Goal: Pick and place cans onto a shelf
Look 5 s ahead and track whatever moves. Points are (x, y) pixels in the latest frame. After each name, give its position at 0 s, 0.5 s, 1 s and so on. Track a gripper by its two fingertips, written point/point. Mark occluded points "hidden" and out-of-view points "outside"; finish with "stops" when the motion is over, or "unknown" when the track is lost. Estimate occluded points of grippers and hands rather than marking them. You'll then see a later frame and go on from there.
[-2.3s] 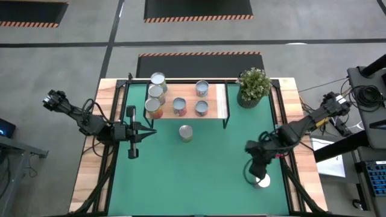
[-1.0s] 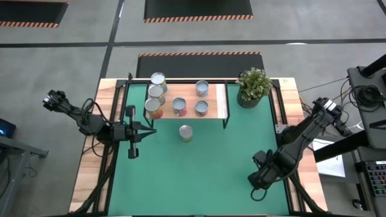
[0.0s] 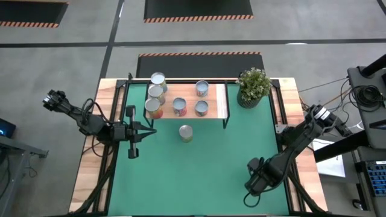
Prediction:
tall can with blue label: hidden (238, 175) (227, 149) (220, 116) (219, 95) stops
robot's right gripper: (258, 189)/(269, 180) (256, 186)/(265, 178) (229, 162)/(235, 151) (221, 111)/(227, 99) (223, 101)/(229, 90) (221, 102)/(227, 91) (221, 102)/(226, 91) (219, 102)/(226, 90) (220, 96)/(226, 86) (215, 91)/(215, 89) (206, 84)/(206, 84)

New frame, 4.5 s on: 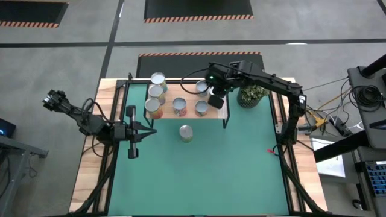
robot's left gripper: (156, 131)/(156, 131) (156, 131)/(156, 131) (156, 131)/(156, 131) (156, 130)/(156, 130) (180, 117)/(180, 117) (198, 97)/(198, 97) (199, 82)/(199, 82) (202, 83)/(202, 83) (201, 84)/(201, 84) (200, 85)/(200, 85) (199, 87)/(199, 87)
robot's right gripper: (215, 91)/(215, 89) (206, 84)/(206, 84) (194, 82)/(194, 82) (194, 79)/(194, 79) (204, 109)/(204, 109) (220, 122)/(220, 122) (226, 122)/(226, 122) stops

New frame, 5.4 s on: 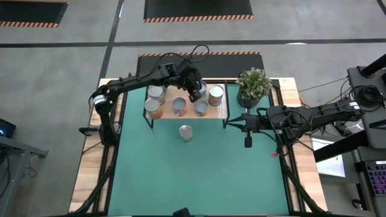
robot's left gripper: (198, 87)/(198, 87) (201, 85)/(201, 85) (199, 87)/(199, 87) (198, 87)/(198, 87) (197, 87)/(197, 87) (198, 92)/(198, 92) (198, 91)/(198, 91) (204, 108)/(204, 108) (202, 106)/(202, 106) (200, 107)/(200, 107) (199, 107)/(199, 107)

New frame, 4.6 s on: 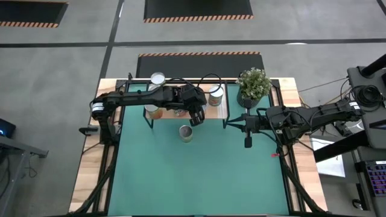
tall can with green label: (186, 133) (186, 133) (186, 133) (186, 133) (186, 133) (186, 133) (186, 133) (186, 133) (188, 134) (192, 138) (196, 143)
robot's left gripper: (199, 107)/(199, 107) (198, 107)/(198, 107) (198, 105)/(198, 105) (199, 132)/(199, 132) (180, 147)/(180, 147) (176, 151)/(176, 151) (176, 145)/(177, 151) (178, 133)/(185, 145) (183, 133)/(189, 142) (184, 133)/(189, 141) (191, 142)/(193, 151)
robot's right gripper: (226, 123)/(226, 123) (226, 123)/(226, 123) (226, 123)/(226, 123) (226, 123)/(226, 123) (226, 123)/(226, 123) (224, 140)/(224, 140) (222, 147)/(222, 147) stops

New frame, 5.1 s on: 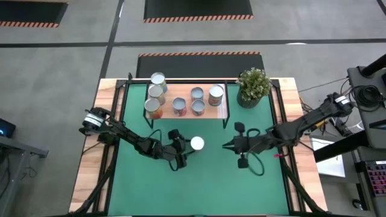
tall can with green label: (197, 144) (199, 146) (201, 148) (201, 148) (200, 148) (206, 146) (215, 135) (217, 119) (217, 110) stops
robot's left gripper: (191, 142)/(194, 151) (193, 143)/(195, 152) (196, 145)/(197, 155) (196, 145)/(197, 155) (196, 146)/(198, 155) (195, 144)/(197, 154) (191, 141)/(191, 153) (175, 121)/(177, 134) (171, 115)/(174, 127) stops
robot's right gripper: (222, 147)/(222, 147) (210, 156)/(210, 147) (205, 157)/(207, 142) (201, 156)/(203, 142) (200, 155)/(201, 144) (205, 154)/(206, 142) (216, 141)/(218, 128) (217, 121)/(220, 109) (215, 114)/(220, 103) (212, 113)/(218, 102) (212, 112)/(219, 100)

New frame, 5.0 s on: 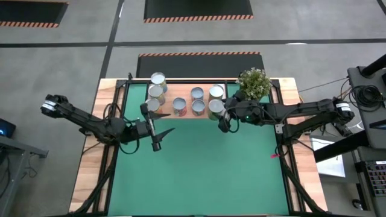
robot's left gripper: (171, 115)/(174, 127) (171, 115)/(175, 127) (171, 115)/(174, 127) (171, 115)/(175, 127) (171, 115)/(175, 127) (171, 115)/(175, 127) (171, 115)/(175, 127) (165, 112)/(169, 124) (160, 109)/(164, 122) stops
robot's right gripper: (212, 112)/(219, 100) (214, 110)/(221, 98) (217, 109)/(220, 102) (213, 104)/(213, 104) (213, 102)/(213, 102) (213, 100)/(213, 100) (220, 99)/(220, 99) (217, 89)/(217, 89) (216, 88)/(216, 88) (215, 86)/(215, 86) (216, 98)/(216, 98)

